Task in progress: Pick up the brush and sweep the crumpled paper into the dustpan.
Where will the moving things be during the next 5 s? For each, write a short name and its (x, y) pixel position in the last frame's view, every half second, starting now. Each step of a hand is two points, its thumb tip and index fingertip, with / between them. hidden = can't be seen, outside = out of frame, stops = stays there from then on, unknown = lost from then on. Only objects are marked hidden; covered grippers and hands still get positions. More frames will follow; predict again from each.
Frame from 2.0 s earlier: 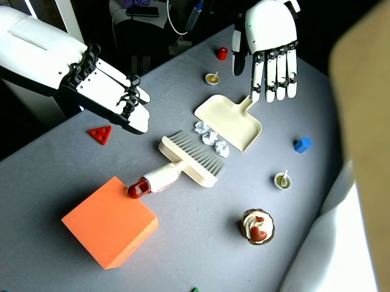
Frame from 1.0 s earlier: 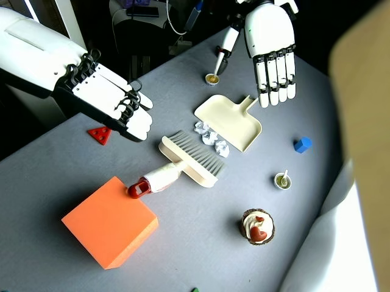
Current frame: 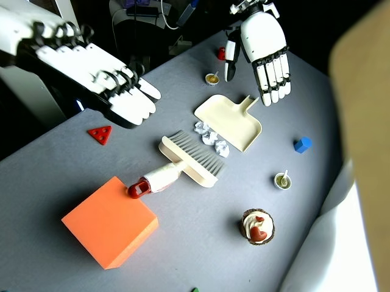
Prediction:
cream dustpan: (229, 121) (229, 121) (229, 121) (229, 121) (229, 122) (228, 121) (226, 119) (224, 117) (230, 114) (234, 121) (235, 130)
left robot hand: (113, 103)/(160, 97) (85, 121)/(140, 118) (77, 117)/(137, 112) (79, 123)/(140, 113) (79, 134)/(142, 123) (80, 141)/(148, 128) (81, 144)/(157, 126) (82, 148)/(166, 123) (70, 145)/(171, 119) (81, 152)/(170, 135) (97, 150)/(177, 133)
right robot hand: (228, 80)/(267, 105) (227, 87)/(264, 109) (226, 90)/(261, 111) (223, 94)/(256, 113) (224, 96)/(253, 114) (226, 98)/(252, 114) (232, 98)/(253, 112) (237, 98)/(254, 111) (244, 97)/(259, 108) (251, 103)/(265, 115) (252, 111)/(267, 123)

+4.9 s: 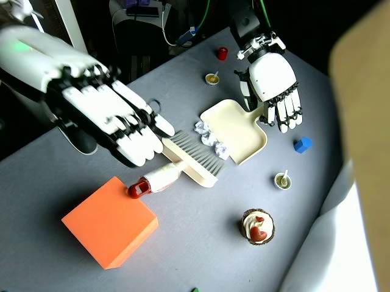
left robot hand: (91, 150)/(173, 134) (120, 150)/(194, 130) (143, 158)/(210, 141) (151, 163)/(215, 147) (136, 165)/(200, 149) (130, 177)/(194, 169) (146, 177)/(214, 181) (154, 177)/(218, 177) (156, 181)/(213, 177) (155, 186)/(202, 180) (153, 191)/(192, 183)

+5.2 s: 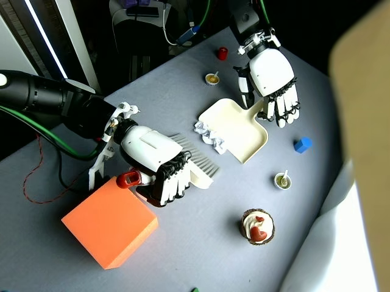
hand brush with red-tipped handle: (174, 164) (179, 148) (184, 131) (194, 125) (202, 125) (207, 127) (219, 122) (232, 118) (229, 121) (223, 125) (218, 119)
left robot hand: (152, 193)/(188, 184) (168, 183)/(193, 170) (185, 173)/(198, 155) (190, 162)/(197, 143) (198, 155)/(205, 136) (203, 153)/(211, 136) (218, 148)/(225, 131) (232, 143)/(239, 126) (228, 148)/(235, 131) (219, 156)/(226, 137) (214, 144)/(223, 127)

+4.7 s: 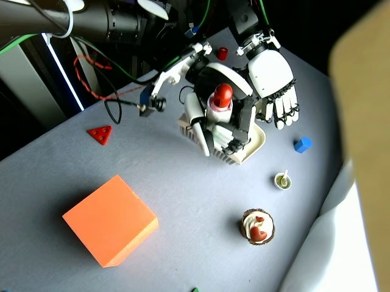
hand brush with red-tipped handle: (214, 127) (221, 113) (228, 111) (229, 111) (231, 111) (230, 113) (226, 119) (226, 118) (234, 108) (236, 105) (232, 112)
crumpled paper ball: hidden (199, 127) (202, 123) (206, 126) (209, 129) (211, 131) hidden hidden hidden hidden hidden
left robot hand: (208, 155)/(218, 137) (218, 137)/(227, 121) (227, 134)/(234, 119) (228, 136)/(234, 120) (228, 137)/(233, 120) (227, 140)/(232, 122) (222, 145)/(229, 127) (223, 144)/(230, 126) (233, 133)/(238, 116) (236, 131)/(240, 113) (230, 141)/(234, 123)

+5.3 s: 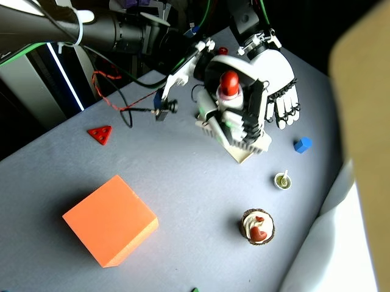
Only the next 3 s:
hand brush with red-tipped handle: (232, 116) (232, 106) (213, 114) (191, 124) (181, 126) (174, 146) (169, 167)
left robot hand: (228, 147)/(233, 129) (225, 150)/(232, 128) (213, 149)/(216, 129) (194, 161)/(197, 143) (179, 155)/(191, 139) (156, 136)/(207, 138) (146, 128)/(217, 139)
right robot hand: (249, 108)/(265, 120) (249, 108)/(265, 120) (250, 107)/(266, 119) (247, 111)/(265, 125) (245, 111)/(267, 127) (247, 111)/(270, 128) (260, 108)/(286, 127)

